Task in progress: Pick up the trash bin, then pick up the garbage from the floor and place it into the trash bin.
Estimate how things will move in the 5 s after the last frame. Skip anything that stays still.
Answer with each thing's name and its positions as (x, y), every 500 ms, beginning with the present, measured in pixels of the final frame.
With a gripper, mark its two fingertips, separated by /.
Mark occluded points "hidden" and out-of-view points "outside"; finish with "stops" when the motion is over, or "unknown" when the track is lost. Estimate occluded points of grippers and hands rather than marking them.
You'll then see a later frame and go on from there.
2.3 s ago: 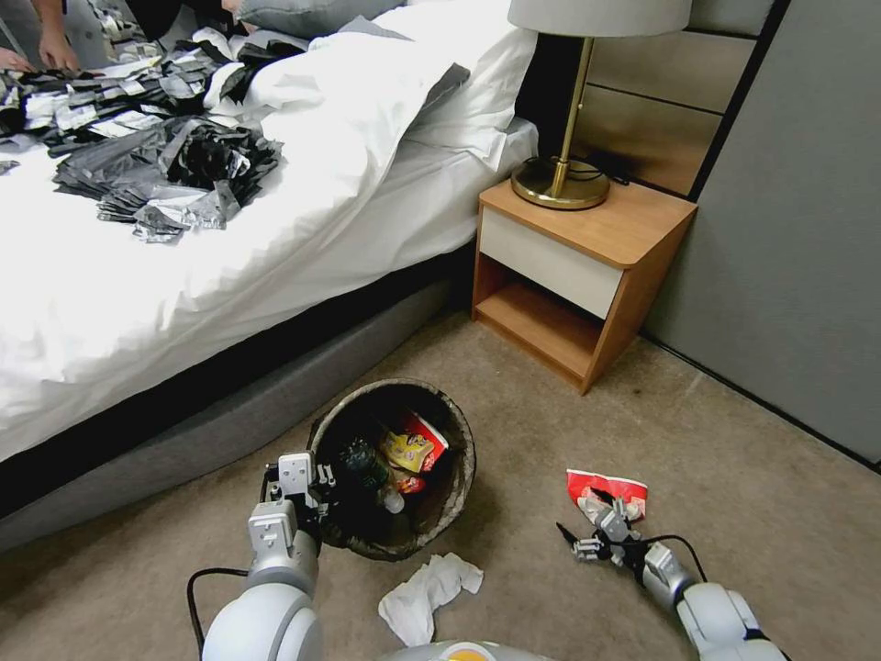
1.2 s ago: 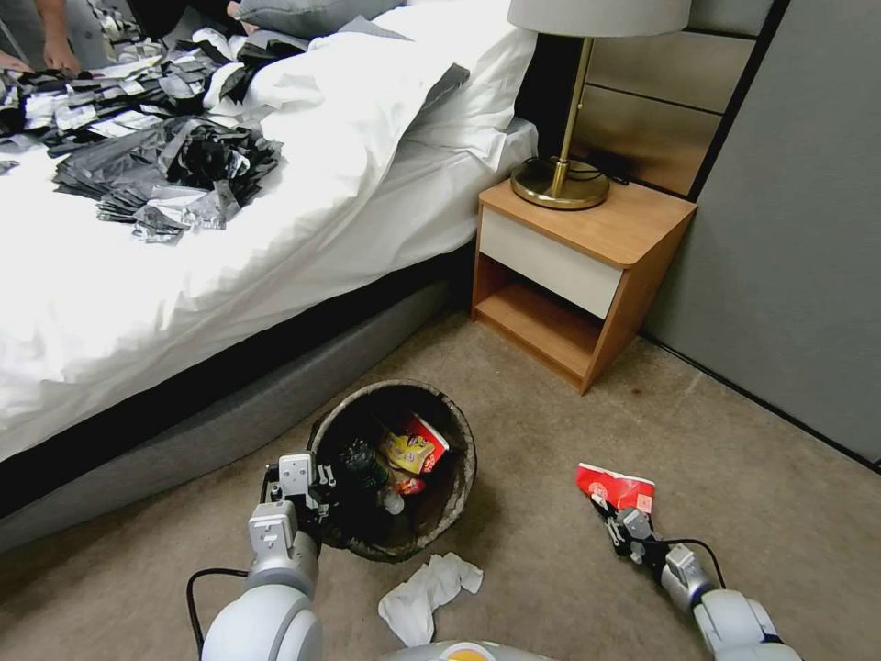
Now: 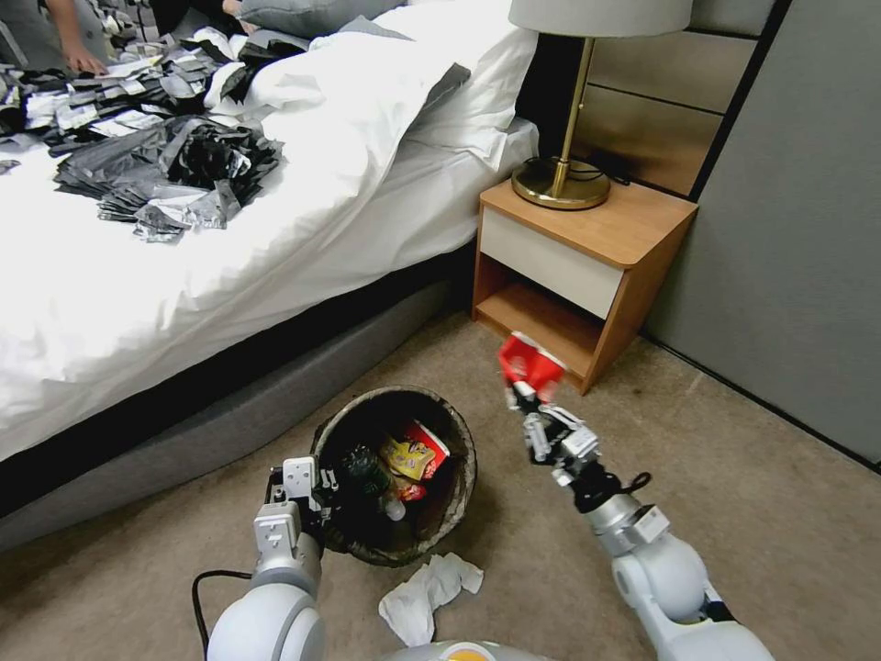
crushed red paper cup: (530, 370) (429, 405) (405, 434) (411, 457) (401, 482) (394, 487) (390, 487) stops
crumpled white tissue: (427, 595) (427, 595) (427, 595) (427, 595) (427, 595) (427, 595) (427, 595) (434, 594) (446, 594) (487, 597) (517, 602)
robot's right gripper: (505, 380)/(505, 380) (416, 418)/(415, 419) (387, 453)/(387, 453) (392, 459)/(382, 469) (403, 456)/(366, 500) (430, 409)/(374, 466) (537, 363)/(463, 395) (570, 381)/(499, 405) (581, 371)/(511, 387) (582, 366)/(513, 381) (582, 363)/(512, 378)

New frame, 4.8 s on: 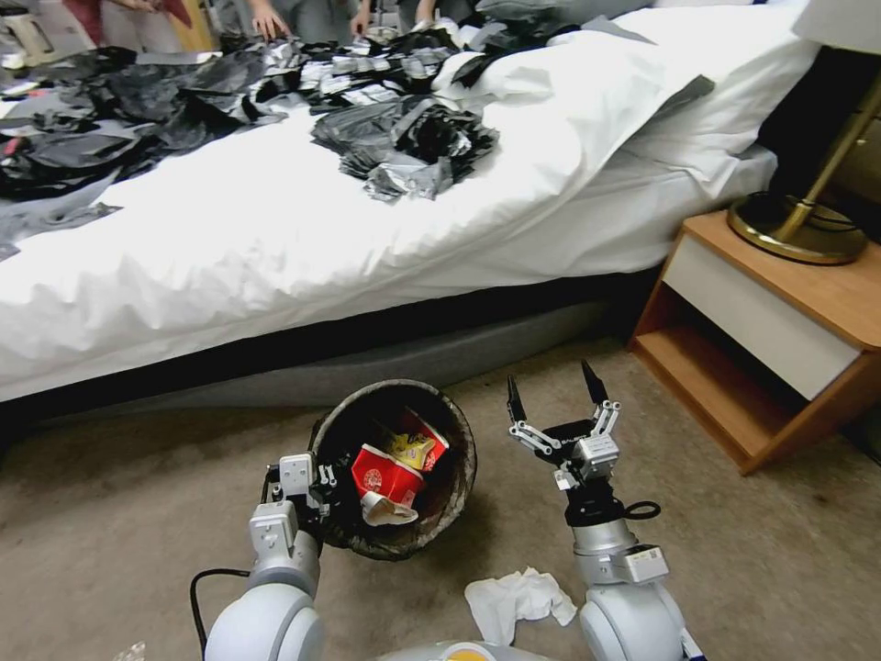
crumpled white tissue: (516, 602) (519, 602) (515, 568) (511, 535) stops
robot's right gripper: (582, 363)/(512, 379) (582, 365)/(512, 379) (581, 363)/(512, 377) (583, 356)/(513, 371) (591, 344)/(523, 358) (584, 417)/(527, 427) (561, 490)/(511, 510) (546, 512)/(502, 537) (534, 512)/(492, 536) (524, 523)/(496, 538) (516, 528)/(511, 531)

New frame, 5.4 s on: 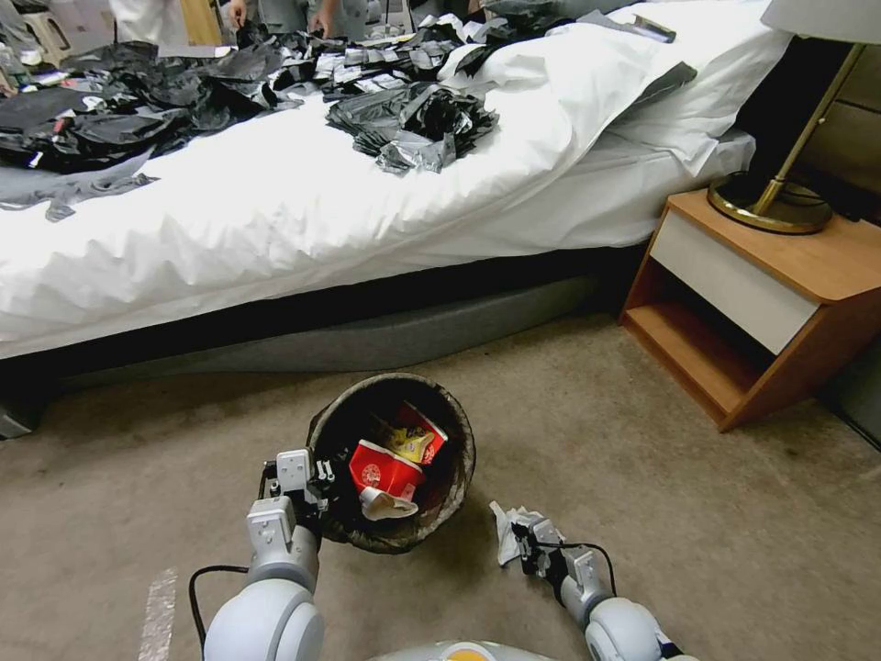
crumpled white tissue: (520, 534) (513, 508) (496, 428) (440, 443) (385, 457) (387, 460) (399, 457) (423, 465) (437, 472) (431, 479) (425, 476)
robot's right gripper: (513, 527)/(513, 527) (517, 496)/(516, 496) (503, 419)/(503, 419) (470, 349)/(470, 349) (397, 439)/(397, 439) (399, 453)/(398, 453) (413, 445)/(412, 446) (428, 434)/(402, 458) (444, 432)/(394, 478) (462, 376)/(400, 420) (558, 370)/(485, 393)

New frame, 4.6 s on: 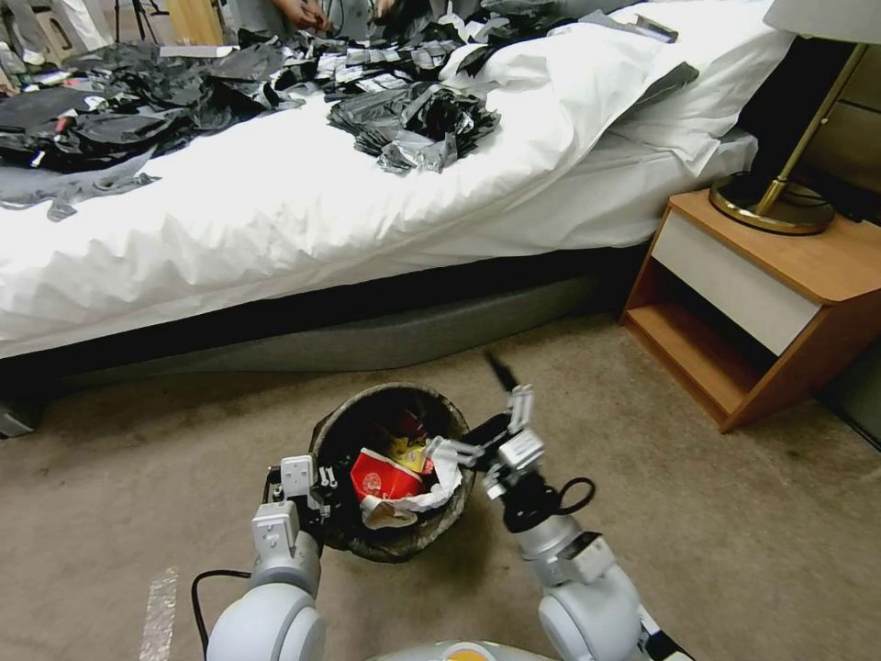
trash bin with black liner: (392, 472) (388, 466) (384, 460) (381, 456) (381, 452) (383, 453) (384, 454) (383, 453) (383, 452) (397, 462) (412, 471)
crushed red paper cup: (385, 487) (382, 482) (378, 477) (374, 472) (374, 468) (376, 470) (377, 471) (377, 470) (377, 468) (392, 482) (408, 491)
crumpled white tissue: (429, 481) (424, 474) (419, 468) (416, 463) (416, 459) (418, 460) (420, 461) (418, 460) (418, 460) (436, 471) (450, 481)
robot's left gripper: (321, 449)/(321, 449) (314, 445)/(314, 445) (312, 440)/(312, 440) (307, 436)/(307, 436) (307, 432)/(307, 432) (309, 433)/(309, 433) (310, 434)/(311, 434) (310, 433)/(310, 433) (309, 432)/(310, 432) (327, 448)/(327, 448) (347, 468)/(348, 468)
robot's right gripper: (487, 352)/(418, 391) (568, 376)/(495, 396) (579, 373)/(508, 388) (584, 364)/(512, 377) (588, 359)/(516, 372) (587, 358)/(515, 371) (586, 357)/(513, 370) (581, 359)/(509, 373) (577, 360)/(505, 375) (576, 361)/(504, 376) (572, 365)/(500, 381)

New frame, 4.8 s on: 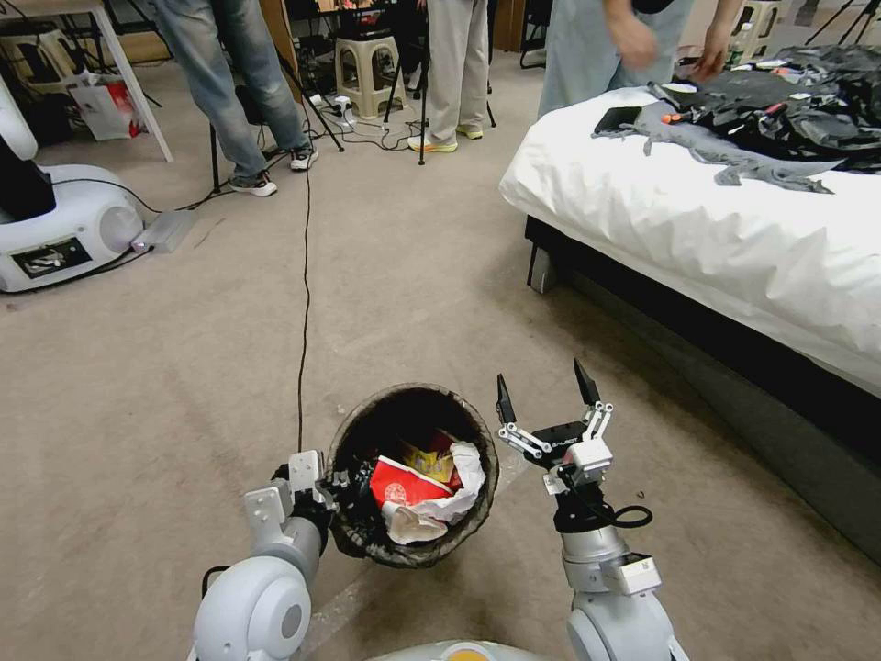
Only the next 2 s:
trash bin with black liner: (413, 475) (410, 465) (406, 456) stops
crushed red paper cup: (409, 499) (407, 480) (405, 461) stops
crumpled white tissue: (453, 487) (445, 471) (436, 454) stops
robot's left gripper: (344, 463)/(344, 463) (347, 471)/(347, 471) (344, 460)/(363, 454) (325, 445)/(374, 432) (299, 409)/(357, 397)
robot's right gripper: (574, 363)/(502, 379) (570, 368)/(498, 385) (560, 376)/(488, 395) (553, 378)/(482, 398) (565, 373)/(493, 388)

